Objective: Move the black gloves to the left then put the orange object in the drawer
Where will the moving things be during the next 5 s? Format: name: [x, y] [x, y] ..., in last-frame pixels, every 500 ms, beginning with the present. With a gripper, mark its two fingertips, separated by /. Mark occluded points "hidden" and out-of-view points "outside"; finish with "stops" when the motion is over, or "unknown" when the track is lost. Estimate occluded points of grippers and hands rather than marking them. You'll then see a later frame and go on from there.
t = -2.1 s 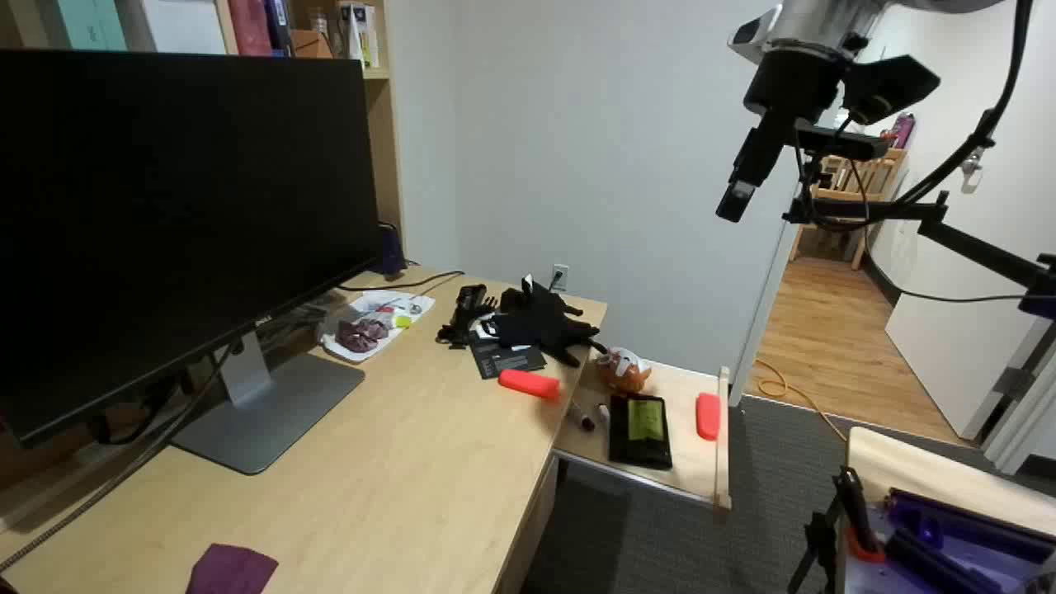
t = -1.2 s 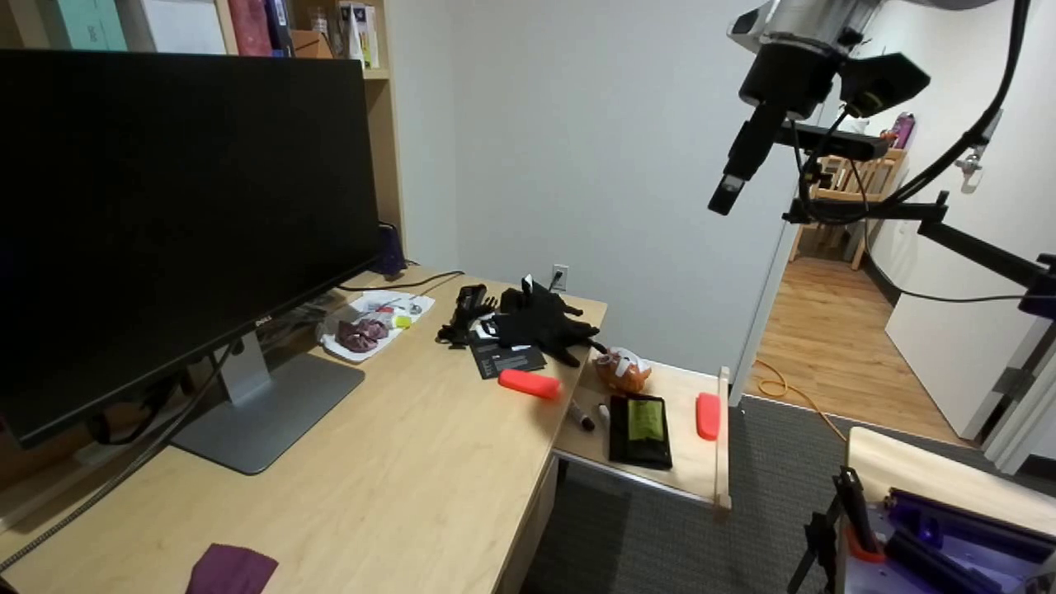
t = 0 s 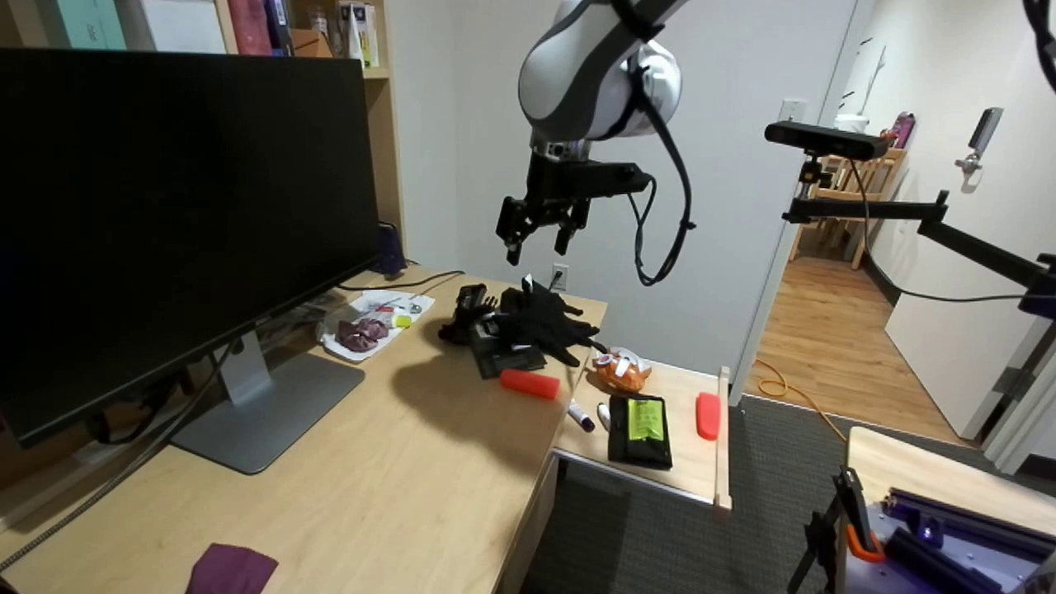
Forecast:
gripper: [559, 253]/[515, 262] [551, 246]/[505, 251] [548, 249]/[503, 254] [560, 275]/[517, 279] [560, 297]/[518, 300] [553, 307]/[512, 311] [543, 311]/[504, 315] [542, 315]/[504, 320] [530, 315]/[510, 317] [515, 307]/[513, 307] [537, 304]/[521, 306]

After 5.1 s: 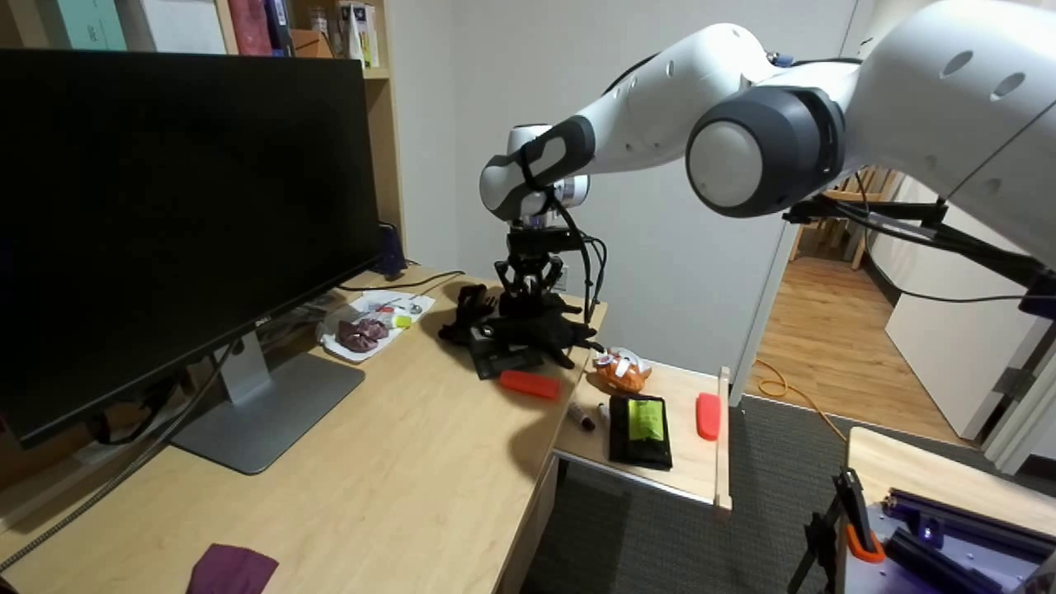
black gloves with tag: [531, 335] [531, 335] [528, 337] [520, 335] [510, 315] [500, 290] [454, 252] [412, 248] [440, 324] [502, 433] [528, 490]
gripper: [539, 303]/[521, 305] [552, 308]/[520, 313] [558, 328]/[522, 335] [540, 336]/[518, 340] [529, 319]/[526, 319] [515, 259]/[512, 259] [461, 215]/[458, 214] [396, 170]/[393, 170] [429, 266]/[425, 267] [504, 389]/[501, 392] [542, 453]/[541, 457]

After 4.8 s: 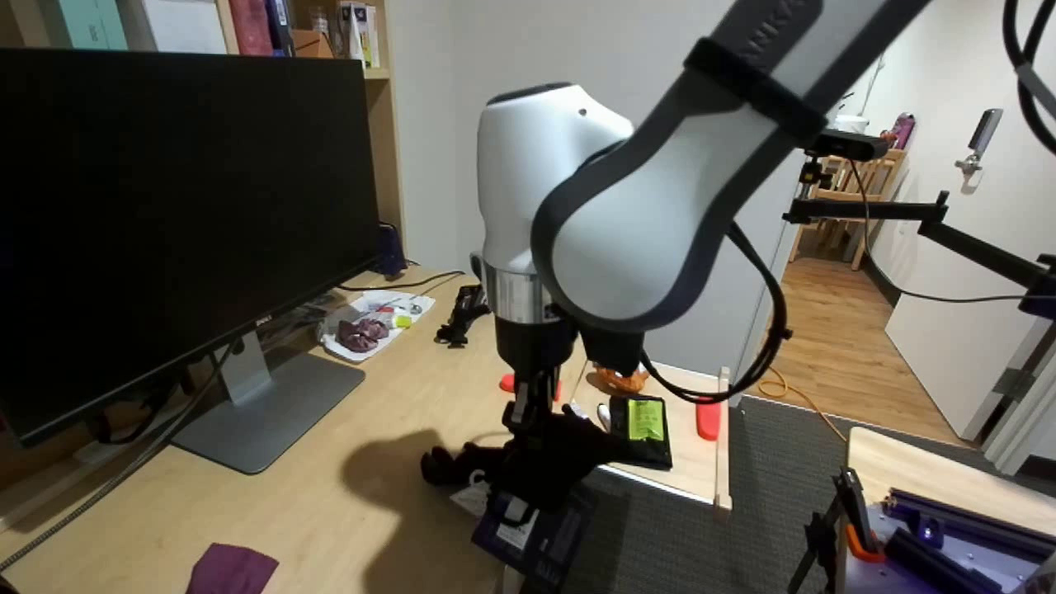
black gloves with tag: [531, 483] [524, 498] [520, 490] [407, 444] [325, 541] [311, 552] [326, 562] stops
gripper: [538, 439]/[536, 443] [525, 451]/[523, 455] [523, 438]/[521, 442] [406, 373]/[403, 377] [315, 489]/[311, 495] [298, 507]/[294, 513] [324, 468]/[304, 497] [321, 425]/[275, 487] [371, 311]/[321, 359] [456, 298]/[419, 337] [472, 340]/[441, 377]

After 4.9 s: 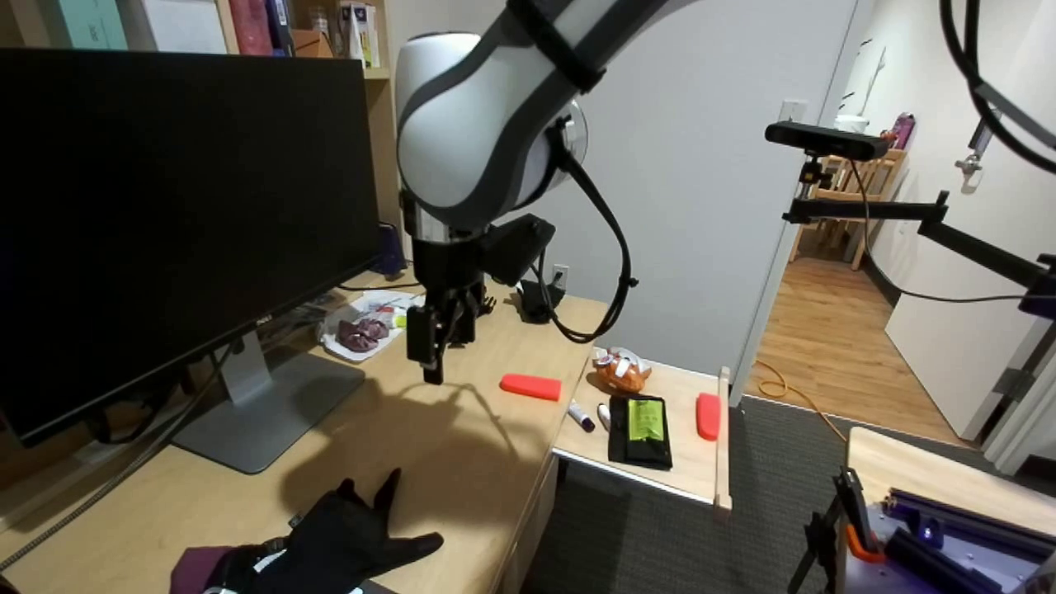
gripper: [467, 340]/[436, 378] [493, 329]/[470, 366] [491, 332]/[471, 370] [526, 341]/[509, 373] [540, 347]/[521, 373] [545, 364]/[524, 389] [522, 358]/[502, 384] [518, 368]/[500, 397] [512, 374]/[502, 404] [510, 372]/[504, 388] [518, 348]/[513, 358]

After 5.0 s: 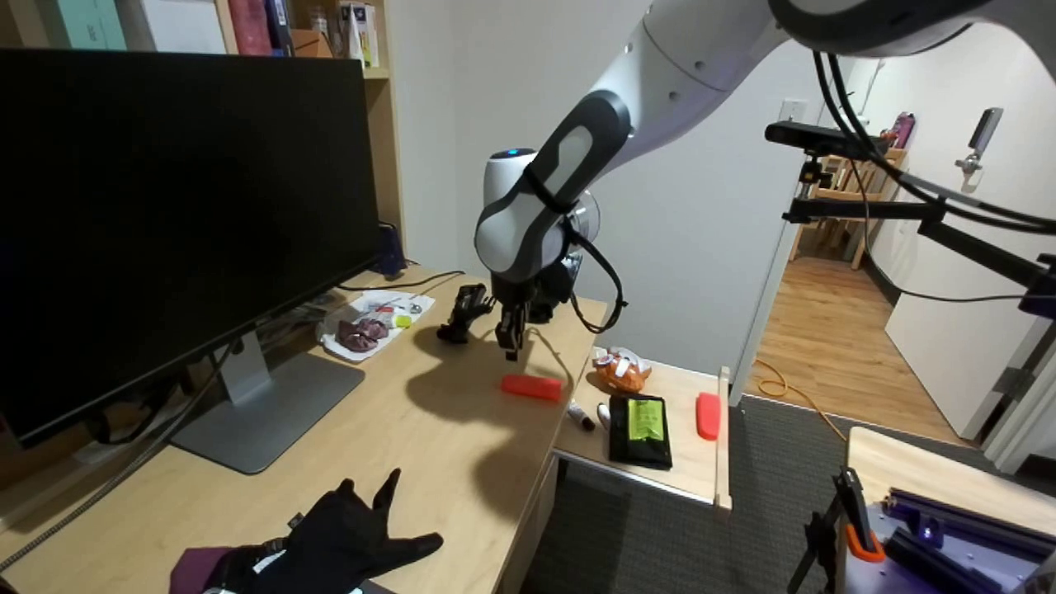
gripper: [518, 348]/[513, 358] [542, 359]/[533, 385] [542, 368]/[535, 395] [546, 375]/[543, 389] [542, 371]/[542, 372] [543, 357]/[538, 370] [542, 360]/[531, 387] [541, 368]/[529, 398] [541, 369]/[529, 398] [538, 378]/[529, 401] [532, 381]/[526, 395]

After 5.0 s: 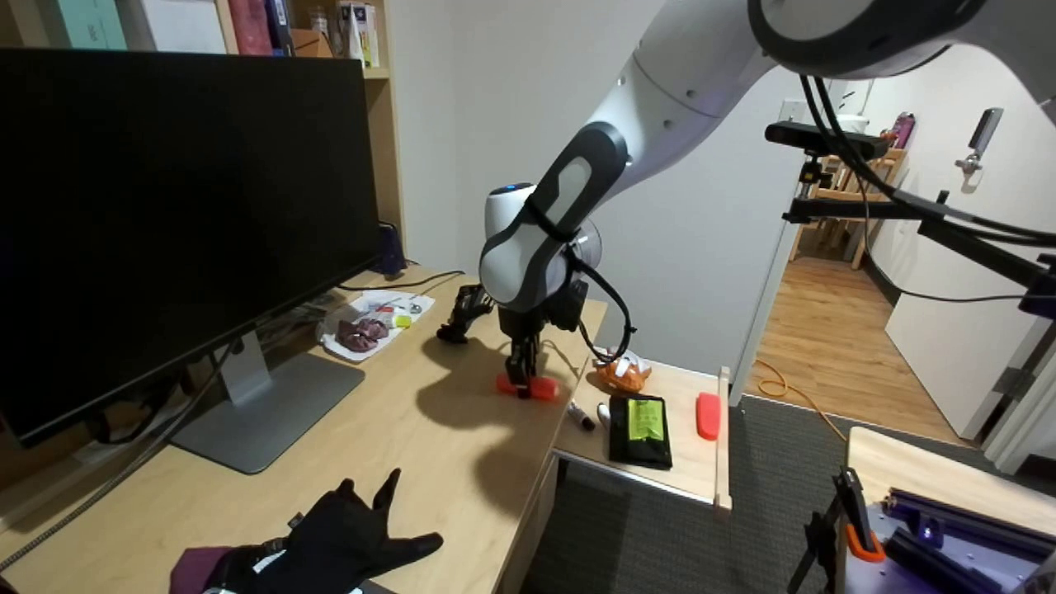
orange plastic case: [526, 386] [539, 364] [544, 353] [576, 344] [612, 343] [634, 356] [640, 370] [640, 373] [648, 383] [656, 395] [663, 404]
gripper: [532, 381]/[526, 395] [552, 344]/[544, 356] [549, 353]/[541, 366] [577, 345]/[566, 355] [638, 342]/[625, 348] [641, 357]/[626, 360] [645, 370]/[630, 371] [646, 372]/[630, 374] [665, 374]/[647, 375] [695, 389]/[675, 391] [667, 408]/[647, 404]

